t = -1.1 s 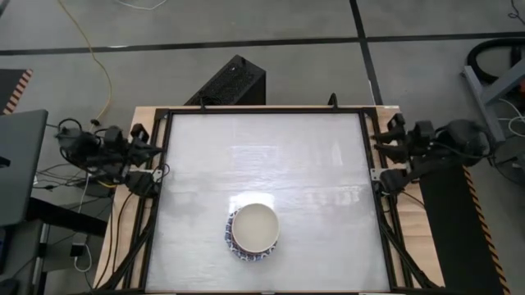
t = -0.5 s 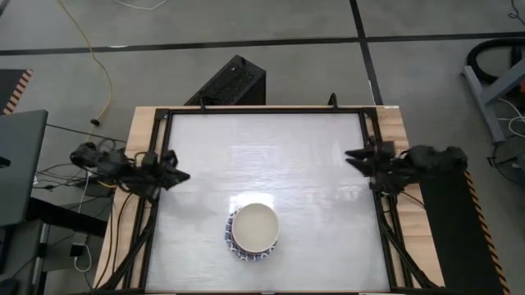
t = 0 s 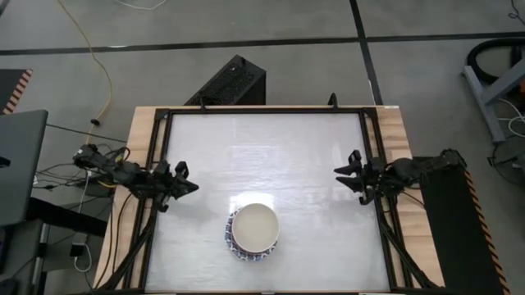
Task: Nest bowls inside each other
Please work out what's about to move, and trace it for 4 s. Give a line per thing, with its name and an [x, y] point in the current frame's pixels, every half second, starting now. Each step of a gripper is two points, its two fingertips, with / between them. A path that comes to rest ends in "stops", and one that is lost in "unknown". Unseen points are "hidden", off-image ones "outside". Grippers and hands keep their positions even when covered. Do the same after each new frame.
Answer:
robot's left gripper: [198, 188]/[198, 188] [197, 200]/[197, 200] [195, 211]/[195, 211] [197, 207]/[197, 207] stops

